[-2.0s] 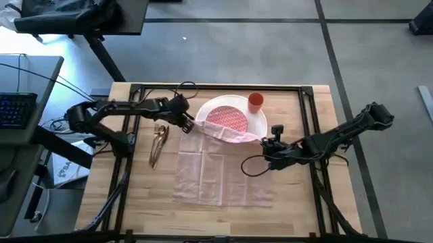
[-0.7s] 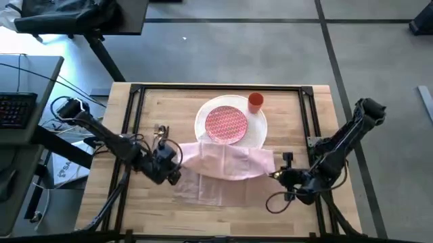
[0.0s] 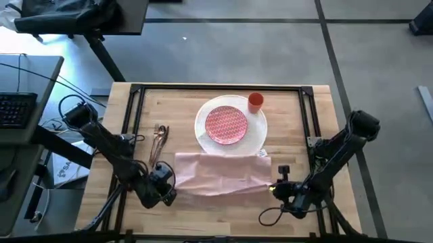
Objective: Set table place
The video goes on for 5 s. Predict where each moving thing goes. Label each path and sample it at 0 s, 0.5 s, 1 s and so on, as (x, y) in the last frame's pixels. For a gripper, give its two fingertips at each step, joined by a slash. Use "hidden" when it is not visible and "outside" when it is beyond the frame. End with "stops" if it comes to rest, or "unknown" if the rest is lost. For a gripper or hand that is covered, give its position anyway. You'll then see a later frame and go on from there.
pink cloth napkin: (223, 179) (223, 180) (223, 181) (222, 182) (222, 184) (221, 184) (221, 183) (223, 182) (227, 183) (232, 186) (234, 187)
left gripper: (173, 188)/(172, 190) (174, 196)/(173, 198) (174, 200)/(174, 201) (175, 204)/(174, 205) (175, 206)/(174, 208) (176, 202)/(174, 208) (179, 192)/(175, 201) (183, 196)/(182, 198) (188, 191)/(186, 193) (191, 202)/(190, 204) (190, 208)/(183, 217)
right gripper: (269, 186)/(269, 188) (268, 186)/(268, 188) (268, 189)/(268, 191) (268, 192)/(268, 194) (268, 195)/(268, 198) (269, 198)/(268, 205) (266, 189)/(266, 197) (265, 184)/(265, 186) (261, 177)/(261, 180) (264, 164)/(264, 166) (252, 174)/(248, 181)

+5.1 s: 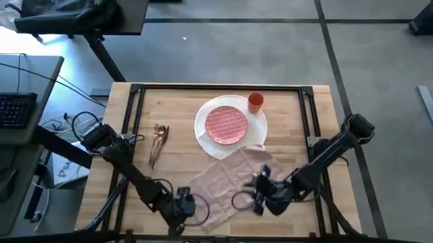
pink cloth napkin: (234, 187) (234, 187) (236, 186) (239, 186) (242, 183) (247, 179) (251, 177) (254, 175) (256, 171) stops
left gripper: (189, 209)/(181, 220) (187, 207)/(180, 217) (193, 202)/(188, 209) (199, 198)/(196, 202) (206, 192)/(205, 194) (215, 184)/(214, 186) (225, 174)/(224, 176) (235, 163)/(234, 165) (239, 167)/(238, 169) (239, 169)/(238, 171) (243, 160)/(242, 162)
right gripper: (248, 178)/(244, 186) (232, 216)/(231, 225) (232, 219)/(231, 227) (232, 221)/(231, 229) (232, 215)/(230, 223) (231, 202)/(228, 211) (235, 197)/(231, 206) (243, 196)/(239, 205) (242, 180)/(237, 187) (246, 177)/(243, 183) (255, 179)/(252, 184)

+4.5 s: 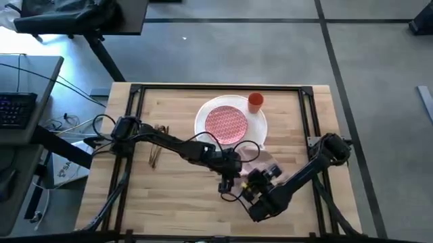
pink cloth napkin: (257, 171) (257, 171) (256, 171) (256, 171) (256, 171) (255, 172) (255, 171) (260, 172) (262, 173) (241, 196) (240, 196)
red cup: (255, 103) (255, 103) (255, 103) (255, 103) (255, 103) (255, 103) (255, 103) (255, 103) (255, 103) (258, 114) (259, 116)
left gripper: (239, 169)/(238, 171) (243, 160)/(242, 162) (247, 151)/(246, 153) (247, 158)/(245, 165) (250, 163)/(246, 176) (260, 147)/(258, 159) (262, 146)/(260, 153) (248, 158)/(247, 161) (244, 162)/(244, 165) (226, 190)/(225, 193) (230, 186)/(228, 192)
right gripper: (246, 177)/(243, 183) (255, 179)/(252, 184) (264, 181)/(262, 184) (272, 180)/(269, 185) (273, 183)/(269, 190) (270, 182)/(266, 189) (263, 182)/(258, 188) (274, 178)/(272, 182) (265, 183)/(260, 188) (262, 200)/(258, 209) (261, 188)/(258, 195)

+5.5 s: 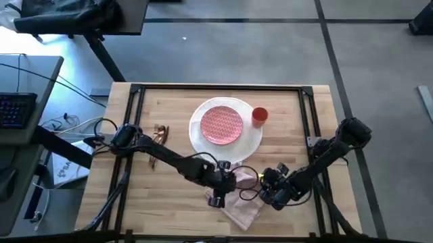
pink cloth napkin: (239, 196) (239, 196) (239, 196) (240, 196) (240, 195) (241, 193) (240, 197) (239, 199) (243, 191) (252, 178) (255, 178)
left gripper: (235, 182)/(231, 192) (238, 187)/(235, 194) (241, 184)/(239, 188) (239, 183)/(237, 186) (234, 185)/(233, 188) (229, 188)/(227, 191) (221, 200)/(220, 203) (219, 203)/(218, 205) (220, 202)/(219, 205) (225, 199)/(224, 202) (224, 203)/(222, 205)
right gripper: (260, 177)/(259, 181) (259, 179)/(257, 183) (259, 182)/(257, 185) (261, 187)/(260, 189) (260, 197)/(259, 199) (258, 208)/(258, 210) (255, 221)/(255, 223) (240, 210)/(240, 214) (242, 187)/(241, 192) (259, 164)/(258, 168) (254, 176)/(252, 181)

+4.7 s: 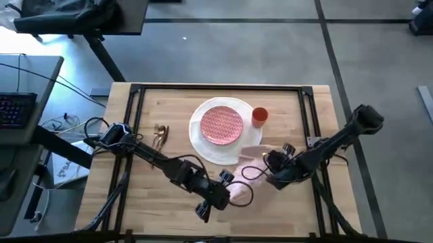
pink cloth napkin: (255, 173) (256, 182) (251, 188) (250, 188) (250, 188) (250, 189) (251, 189) (252, 191) (252, 195) (252, 200) (253, 202)
left gripper: (227, 198)/(225, 200) (222, 206)/(221, 209) (219, 208)/(218, 211) (219, 207)/(218, 209) (219, 205)/(217, 208) (219, 205)/(218, 207) (219, 205)/(218, 207) (221, 207)/(220, 210) (224, 214)/(223, 217) (227, 221)/(225, 223) (226, 221)/(225, 223)
right gripper: (265, 155)/(265, 158) (246, 189)/(244, 196) (231, 196)/(229, 205) (224, 196)/(223, 203) (225, 201)/(225, 205) (234, 201)/(233, 205) (236, 202)/(235, 206) (240, 212)/(239, 214) (248, 224)/(247, 226) (256, 236)/(255, 238) (257, 240)/(256, 242)

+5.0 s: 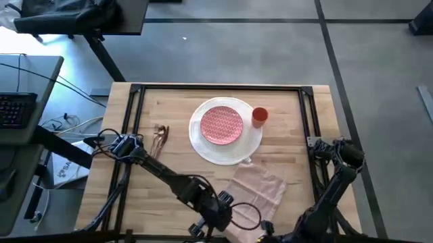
pink cloth napkin: (253, 202) (252, 208) (251, 209) (250, 209) (254, 211) (251, 208) (251, 207) (253, 206) (248, 219) (243, 204) (237, 182)
left gripper: (226, 221)/(225, 223) (224, 228)/(223, 231) (225, 228)/(223, 231) (225, 228)/(224, 230) (243, 198)/(242, 201) (252, 181)/(251, 184) (252, 180)/(250, 186) (241, 194)/(237, 206) (232, 202)/(230, 206) (231, 180)/(229, 182) (231, 152)/(230, 154)
right gripper: (257, 240)/(256, 242) (256, 241)/(256, 242) (255, 241)/(255, 242) (255, 242)/(254, 242) (266, 231)/(266, 234) (272, 216)/(271, 219) (273, 211)/(271, 215) (273, 231)/(272, 236) (273, 218)/(273, 221) (268, 188)/(268, 190) (262, 156)/(262, 159)

